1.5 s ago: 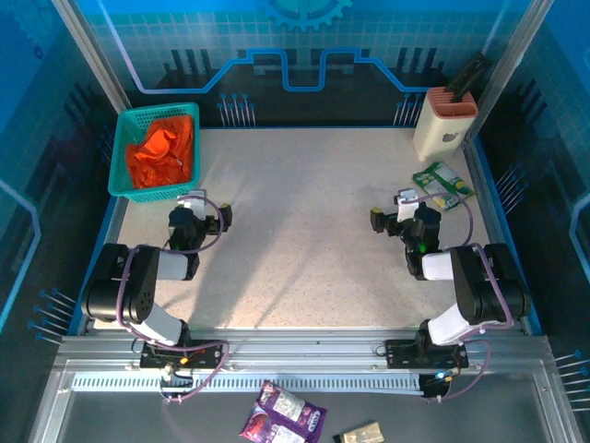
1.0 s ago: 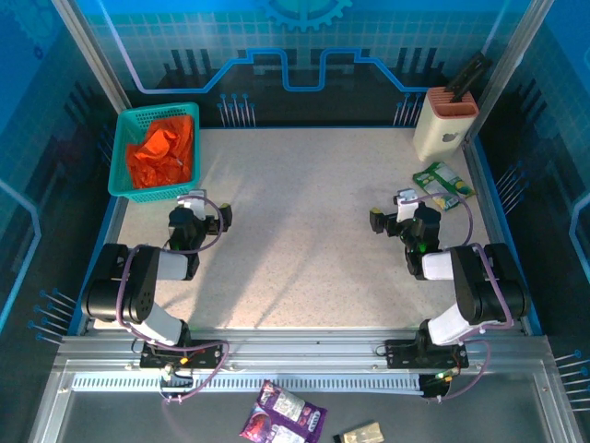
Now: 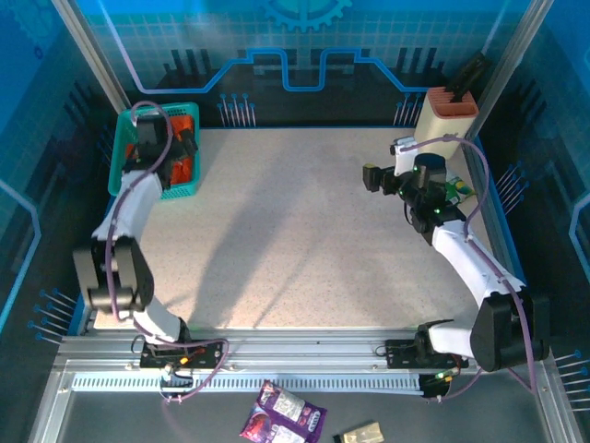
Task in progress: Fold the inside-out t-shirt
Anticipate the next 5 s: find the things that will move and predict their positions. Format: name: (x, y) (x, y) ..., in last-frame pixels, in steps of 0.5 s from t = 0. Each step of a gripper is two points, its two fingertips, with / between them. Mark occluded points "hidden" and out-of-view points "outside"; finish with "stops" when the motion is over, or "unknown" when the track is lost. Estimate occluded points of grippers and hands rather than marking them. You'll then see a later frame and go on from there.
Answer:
orange t-shirt: (162, 155) (162, 155) (162, 155) (173, 143) (185, 127) (299, 171) (359, 230) (359, 230) (358, 229) (347, 210) (318, 157)
robot's left gripper: (152, 152)/(184, 140) (152, 148)/(174, 137) (162, 144)/(168, 142) (162, 129)/(162, 129) (182, 43)/(182, 43) (347, 96)/(349, 97) (335, 180)/(349, 182) (307, 194)/(321, 195) (315, 184)/(329, 183) (298, 187)/(298, 187) (190, 119)/(190, 119)
robot's right gripper: (369, 166)/(399, 159) (357, 182)/(386, 174) (361, 195)/(391, 188) (362, 197)/(392, 189) (364, 188)/(396, 180) (378, 182)/(413, 179) (373, 204)/(403, 205) (354, 238)/(373, 241) (344, 215)/(358, 219) (359, 183)/(360, 183) (430, 138)/(431, 138)

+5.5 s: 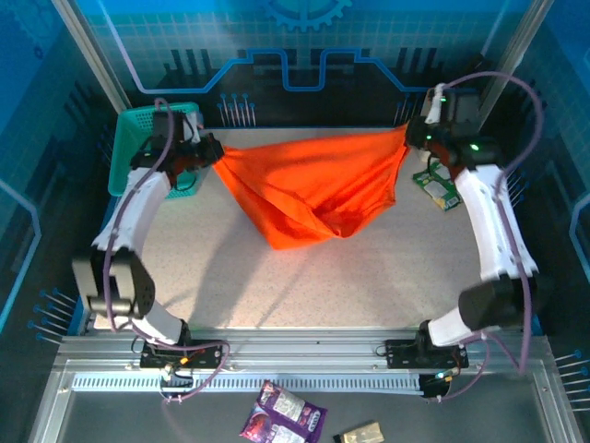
orange t-shirt: (316, 185) (306, 209) (304, 209) (311, 201) (352, 183) (315, 228) (309, 230) (305, 228) (290, 220) stops
robot's left gripper: (220, 150)/(221, 150) (234, 180)/(235, 179) (233, 182)/(233, 182) (242, 168)/(243, 168) (258, 170)/(258, 170) (229, 242)/(237, 237) (270, 222)/(277, 220) (268, 231)/(273, 229) (259, 229)/(264, 227) (267, 223)/(273, 222) (262, 235)/(268, 233)
robot's right gripper: (411, 128)/(414, 129) (352, 199)/(368, 198) (319, 258)/(333, 254) (384, 174)/(384, 174) (397, 67)/(398, 67) (296, 145)/(309, 141) (326, 231)/(340, 228) (337, 239)/(351, 240) (328, 213)/(342, 213) (324, 242)/(334, 233) (330, 267)/(333, 253)

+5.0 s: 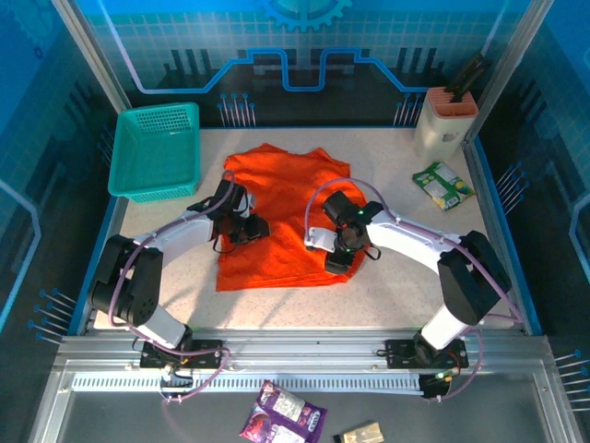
orange t-shirt: (290, 220) (290, 220) (289, 219) (289, 219) (297, 220) (308, 218) (312, 218) (312, 223) (303, 224) (295, 227) (296, 231)
robot's left gripper: (262, 236)/(268, 234) (260, 241)/(265, 239) (283, 237)/(295, 238) (308, 242)/(322, 252) (304, 248)/(305, 249) (328, 207)/(328, 207) (332, 202)/(332, 202) (333, 210)/(333, 210) (349, 218)/(349, 219) (346, 212)/(347, 212) (291, 168)/(291, 168)
robot's right gripper: (330, 268)/(333, 254) (341, 279)/(342, 263) (335, 256)/(335, 255) (334, 239)/(334, 239) (357, 216)/(357, 216) (365, 199)/(378, 195) (325, 265)/(325, 265) (302, 225)/(303, 225) (280, 193)/(295, 191) (275, 216)/(292, 210) (314, 232)/(315, 232)

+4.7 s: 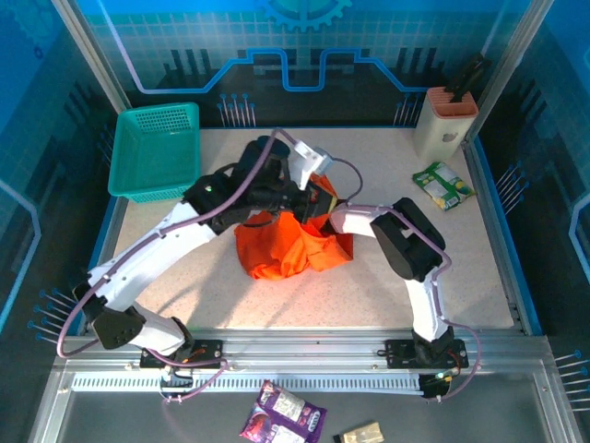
orange t-shirt: (293, 230) (298, 232) (303, 233) (306, 234) (306, 234) (304, 233) (303, 225) (302, 214) (295, 213) stops
robot's left gripper: (334, 200)/(334, 200) (282, 163)/(282, 163) (282, 194)/(283, 194) (261, 201)/(261, 201) (271, 198)/(272, 197) (273, 199)/(273, 199) (282, 189)/(282, 189) (244, 191)/(244, 191) (237, 189)/(252, 184) (244, 179)/(267, 177) (217, 223)/(242, 218)
robot's right gripper: (290, 218)/(297, 217) (316, 226)/(317, 226) (316, 183)/(317, 183) (329, 168)/(331, 167) (309, 230)/(324, 230) (309, 223)/(309, 223) (317, 163)/(318, 164) (415, 125)/(416, 125) (320, 191)/(331, 191) (309, 204)/(326, 203) (319, 199)/(319, 198)

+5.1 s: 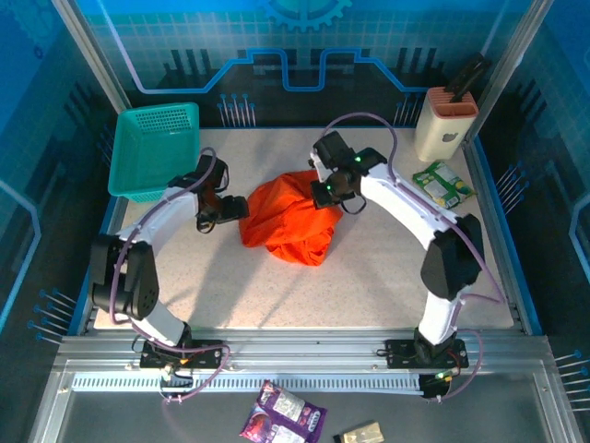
orange t-shirt: (292, 217) (302, 239) (303, 237) (306, 211) (316, 192) (312, 227) (313, 227) (315, 226) (316, 223) (299, 235) (298, 238)
robot's left gripper: (217, 221)/(242, 215) (273, 200)/(296, 199) (296, 217)/(315, 221) (288, 181)/(288, 181) (238, 188)/(239, 188) (233, 218)/(244, 214) (283, 224)/(293, 224) (286, 250)/(298, 251) (276, 252)/(276, 252) (251, 249)/(259, 249) (311, 233)/(320, 236)
robot's right gripper: (319, 202)/(320, 202) (332, 252)/(345, 250) (337, 229)/(351, 231) (361, 176)/(362, 176) (401, 199)/(401, 199) (378, 222)/(391, 224) (320, 235)/(336, 229) (322, 208)/(323, 208) (352, 173)/(353, 173) (350, 194)/(360, 195) (347, 234)/(361, 235)

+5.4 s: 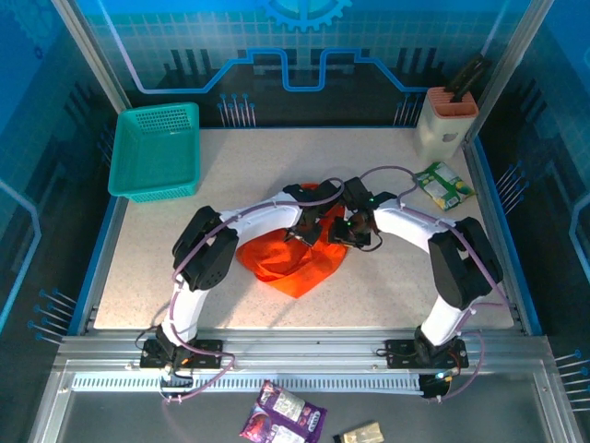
orange t-shirt: (297, 240) (298, 239) (299, 238) (302, 238) (310, 217) (326, 165) (334, 229) (323, 239) (323, 244) (339, 192) (351, 150)
robot's left gripper: (296, 231)/(307, 238) (297, 229)/(298, 229) (302, 210)/(310, 215) (296, 220)/(307, 229) (299, 212)/(299, 212) (256, 163)/(256, 163) (257, 217)/(269, 216) (294, 216)/(307, 217) (304, 280)/(320, 286) (295, 276)/(295, 276) (275, 95)/(275, 95)
robot's right gripper: (332, 242)/(344, 244) (348, 241)/(349, 242) (356, 233)/(357, 233) (360, 233)/(360, 233) (380, 203)/(380, 204) (430, 153)/(431, 154) (363, 234)/(363, 234) (332, 233)/(342, 233) (349, 241)/(362, 243) (361, 233)/(362, 233) (402, 85)/(402, 85)

